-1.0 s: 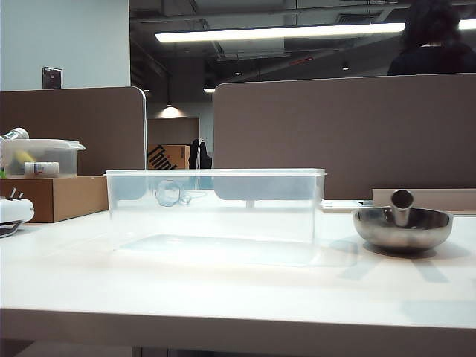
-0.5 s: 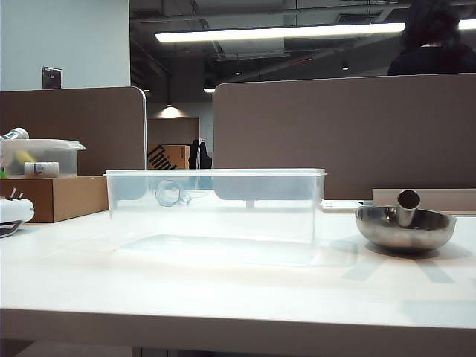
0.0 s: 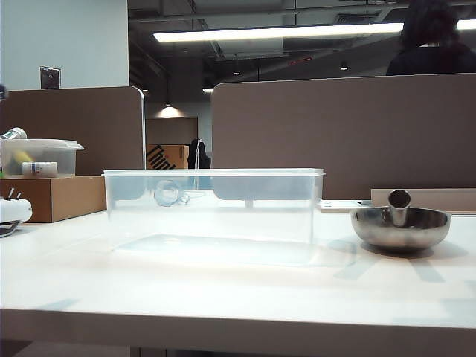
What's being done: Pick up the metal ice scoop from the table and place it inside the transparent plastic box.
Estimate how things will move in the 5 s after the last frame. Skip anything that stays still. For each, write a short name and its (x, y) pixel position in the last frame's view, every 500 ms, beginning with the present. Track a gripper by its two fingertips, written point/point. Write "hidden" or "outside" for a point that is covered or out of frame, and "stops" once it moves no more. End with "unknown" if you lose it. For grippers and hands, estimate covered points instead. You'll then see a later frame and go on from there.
metal ice scoop: (400, 224) (403, 225) (403, 225) (403, 225) (405, 225) (378, 201) (345, 70) (241, 134) (207, 163) (208, 191) (211, 211)
left gripper: (7, 89)/(6, 97) (37, 76)/(34, 86) (50, 146)/(47, 156) (51, 149)/(48, 158) (51, 149)/(48, 158) (48, 146)/(45, 156) (28, 126)/(25, 135) outside outside outside outside
right gripper: outside outside outside outside (379, 201)/(428, 234) (384, 201)/(402, 212) (370, 71)/(386, 78) (282, 143)/(292, 145) (261, 184)/(270, 181) (267, 209)/(275, 205) (263, 212)/(271, 208)

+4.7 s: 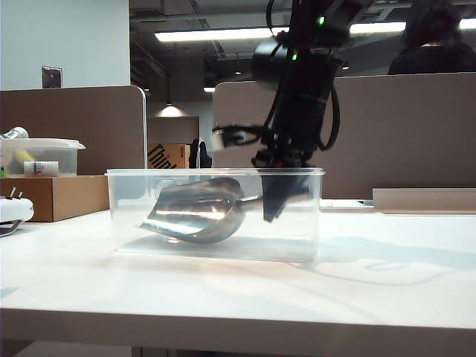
metal ice scoop: (209, 209) (213, 213) (217, 216) stops
transparent plastic box: (216, 213) (221, 214) (225, 215) stops
right gripper: (269, 222)/(277, 217) (259, 203)/(266, 198) (249, 171)/(257, 167) (249, 67)/(257, 68) outside outside outside outside outside outside outside

